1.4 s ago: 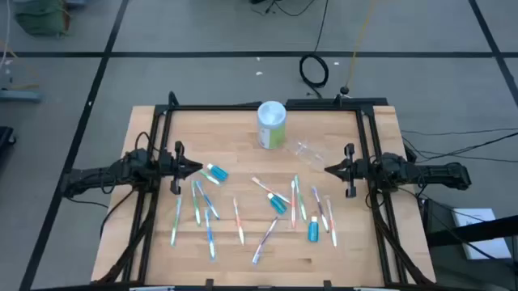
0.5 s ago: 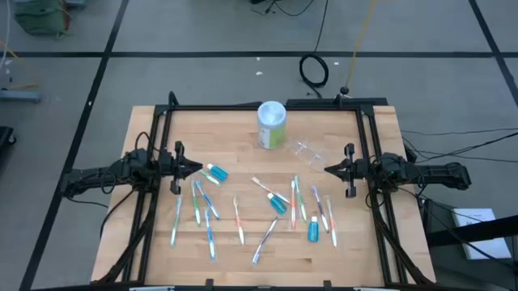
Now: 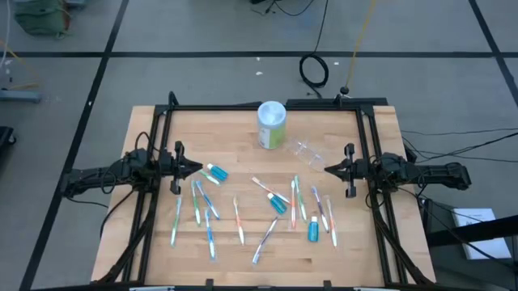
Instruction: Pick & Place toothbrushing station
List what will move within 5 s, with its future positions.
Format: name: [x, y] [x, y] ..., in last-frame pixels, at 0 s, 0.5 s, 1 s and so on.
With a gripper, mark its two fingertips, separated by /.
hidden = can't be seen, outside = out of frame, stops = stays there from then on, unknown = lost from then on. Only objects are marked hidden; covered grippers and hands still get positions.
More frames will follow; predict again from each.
robot's left gripper: [203, 166]/[203, 168] [203, 166]/[203, 168] [203, 166]/[203, 168] [204, 167]/[204, 168] [204, 167]/[204, 168] [204, 165]/[204, 167] [199, 160]/[198, 162] [197, 146]/[197, 147] [193, 142]/[193, 144] [212, 142]/[212, 144] [219, 143]/[220, 145]
robot's right gripper: [323, 173]/[323, 173] [323, 173]/[323, 173] [324, 174]/[324, 174] [324, 174]/[324, 174] [324, 174]/[324, 174] [330, 162]/[330, 162] [333, 144]/[333, 144] [323, 154]/[325, 148] [291, 159]/[293, 153] [300, 186]/[303, 182] [327, 210]/[332, 208]

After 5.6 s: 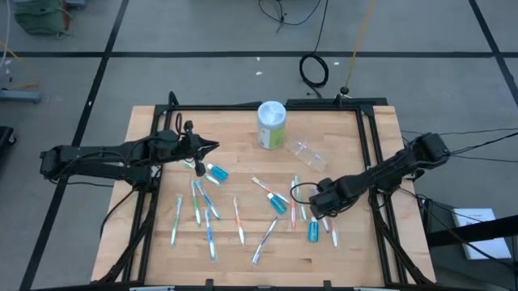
orange and white toothbrush: [332, 221] [335, 216] [325, 176] [317, 148] [318, 151] [318, 148] stops
small blue bottle with white cap: [217, 171] [217, 171] [217, 171] [217, 171] [217, 171] [217, 171] [217, 171] [217, 171] [217, 171] [217, 171] [221, 156]
robot's left gripper: [219, 143]/[220, 145] [219, 143]/[220, 145] [219, 143]/[220, 145] [219, 143]/[220, 144] [219, 142]/[220, 144] [219, 143]/[220, 144] [218, 145]/[219, 147] [219, 160]/[219, 162] [199, 156]/[201, 164] [191, 164]/[194, 170] [193, 167]/[194, 169]
robot's right gripper: [328, 208]/[333, 206] [331, 202]/[331, 202] [309, 157]/[309, 157] [315, 134]/[315, 134] [313, 143]/[316, 141] [322, 144]/[326, 141] [309, 143]/[313, 139] stops

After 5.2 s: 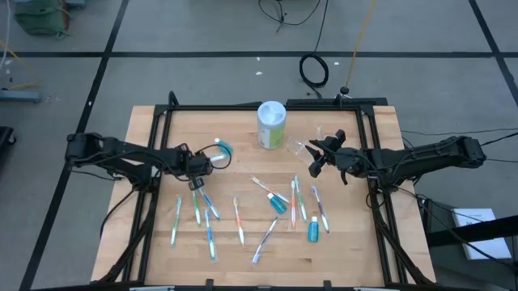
green and white toothbrush: [205, 162] [231, 169] [263, 170] [265, 169] [267, 169] [269, 169] [269, 167] [274, 159] [287, 149] [295, 143] [302, 138]
robot's left gripper: [194, 168]/[194, 169] [233, 158]/[233, 158] [261, 161]/[261, 161] [267, 163]/[267, 163] [267, 161]/[267, 161] [269, 165]/[269, 165] [268, 163]/[267, 164] [261, 154]/[261, 158] [256, 151]/[258, 158] [259, 150]/[260, 158] [248, 145]/[251, 152]
robot's right gripper: [306, 145]/[309, 141] [303, 143]/[307, 139] [279, 162]/[281, 157] [271, 167]/[272, 163] [270, 167]/[269, 163] [269, 166]/[269, 162] [269, 165]/[269, 164] [271, 159]/[271, 159] [298, 130]/[298, 129] [301, 126]/[301, 126] [302, 128]/[302, 128]

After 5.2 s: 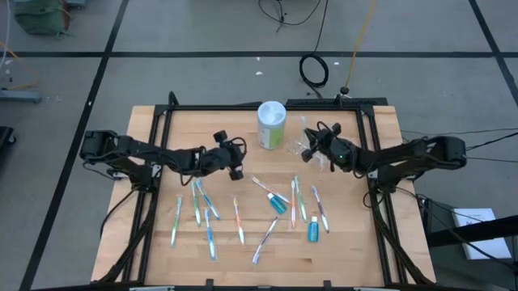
small blue bottle with white cap: hidden hidden [224, 142] [224, 143] [225, 145] [223, 149] [221, 147] [221, 147] [222, 149] [240, 149] [254, 150]
robot's left gripper: [243, 144]/[246, 151] [219, 133]/[224, 137] [212, 134]/[218, 134] [213, 134]/[219, 133] [219, 135]/[225, 134] [233, 141]/[236, 146] [228, 135]/[232, 141] [227, 136]/[233, 145] [233, 139]/[235, 143] [252, 140]/[254, 144] [266, 141]/[267, 147]
robot's right gripper: [305, 130]/[306, 129] [302, 136]/[307, 131] [302, 136]/[307, 131] [301, 134]/[307, 129] [300, 136]/[305, 131] [300, 136]/[305, 131] [300, 136]/[305, 131] [300, 136]/[305, 131] [300, 135]/[305, 130] [295, 139]/[299, 133] [288, 155]/[288, 147]

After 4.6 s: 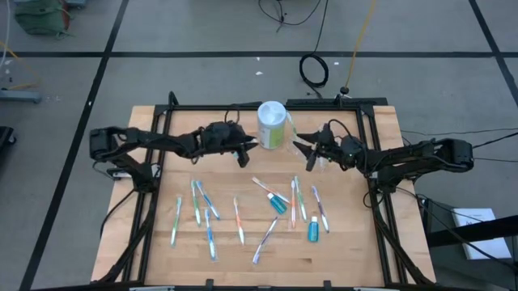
small blue bottle with white cap: [244, 149] [256, 150] [258, 162] [259, 167] [261, 168] [261, 169] [262, 169] [263, 165] [263, 159] [264, 155] [273, 153]
robot's left gripper: [257, 139]/[259, 143] [267, 144]/[268, 150] [268, 156]/[268, 162] [268, 162]/[267, 168] [269, 163]/[268, 169] [270, 164]/[269, 171] [270, 164]/[269, 170] [270, 160]/[270, 167] [270, 151]/[270, 158] [269, 146]/[270, 152] [266, 137]/[268, 150]
robot's right gripper: [293, 141]/[296, 135] [281, 159]/[281, 151] [265, 166]/[265, 155] [263, 177]/[262, 162] [255, 176]/[254, 162] [255, 175]/[254, 165] [255, 174]/[254, 165] [255, 171]/[254, 162] [254, 165]/[255, 158] [255, 162]/[256, 154] [259, 160]/[261, 153]

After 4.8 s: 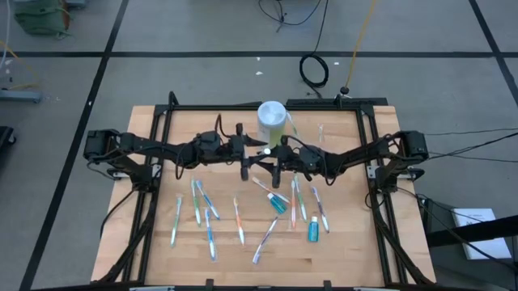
small blue bottle with white cap: [264, 155] [287, 148] [304, 142] [307, 142] [308, 145] [308, 147] stops
robot's right gripper: [255, 161]/[257, 154] [280, 152]/[283, 147] [300, 143]/[305, 139] [304, 143]/[308, 139] [302, 143]/[308, 139] [302, 142]/[307, 136] [300, 153]/[303, 147] [305, 153]/[309, 148] [309, 150]/[313, 145] [314, 144]/[318, 139] [317, 139]/[321, 135]

